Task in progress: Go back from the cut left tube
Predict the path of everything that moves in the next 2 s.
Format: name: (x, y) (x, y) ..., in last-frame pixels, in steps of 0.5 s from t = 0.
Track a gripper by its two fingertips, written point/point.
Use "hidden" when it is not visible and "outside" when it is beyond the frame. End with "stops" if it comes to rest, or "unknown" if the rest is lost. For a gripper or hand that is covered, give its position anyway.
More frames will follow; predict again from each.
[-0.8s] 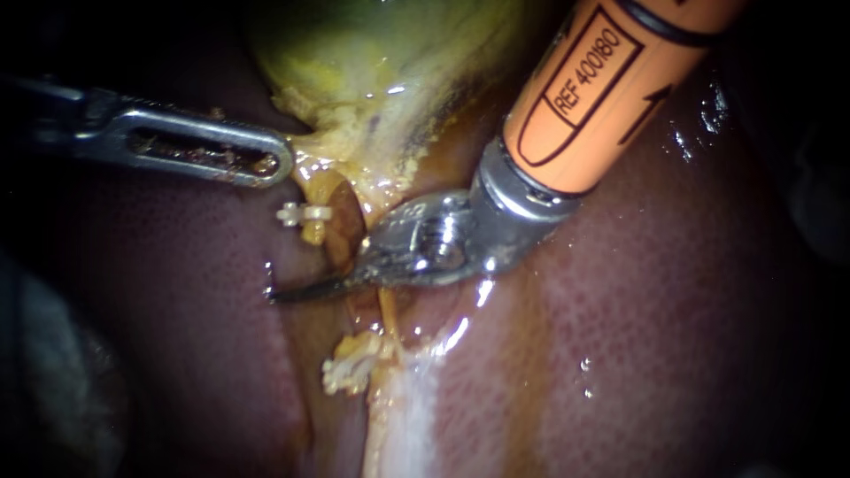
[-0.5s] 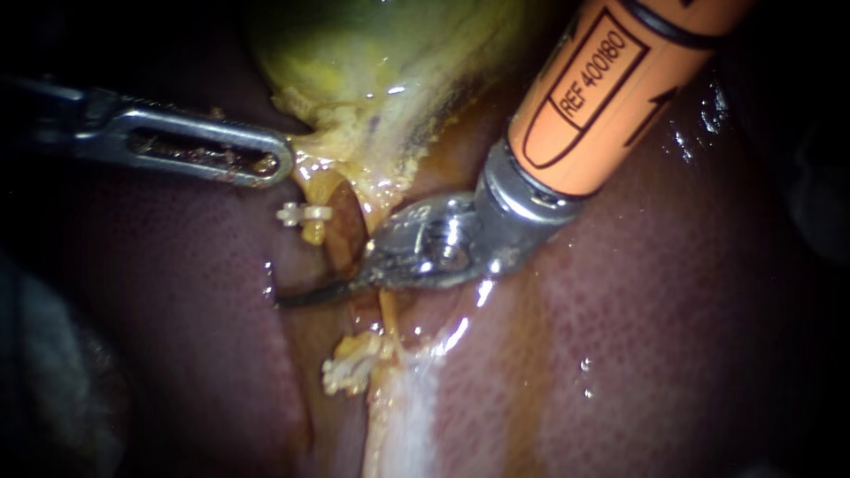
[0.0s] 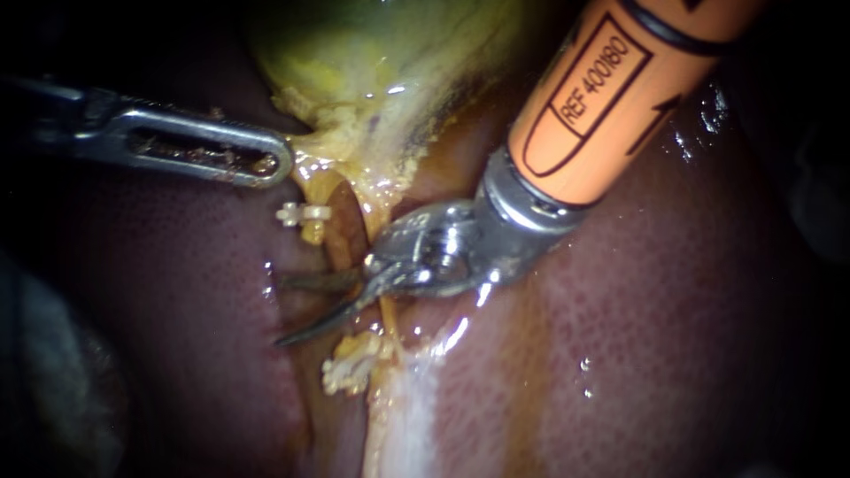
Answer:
green gallbladder: (381, 72) (380, 69) (380, 69) (397, 77) (408, 82)
left gripper: (292, 158)/(290, 166) (288, 155)/(286, 163) (288, 155)/(286, 163) (323, 175)/(319, 183) (349, 195)/(345, 204)
right gripper: (278, 281)/(275, 344) (377, 268)/(389, 356) (538, 236)/(547, 325) (551, 231)/(558, 320) (555, 231)/(560, 321)

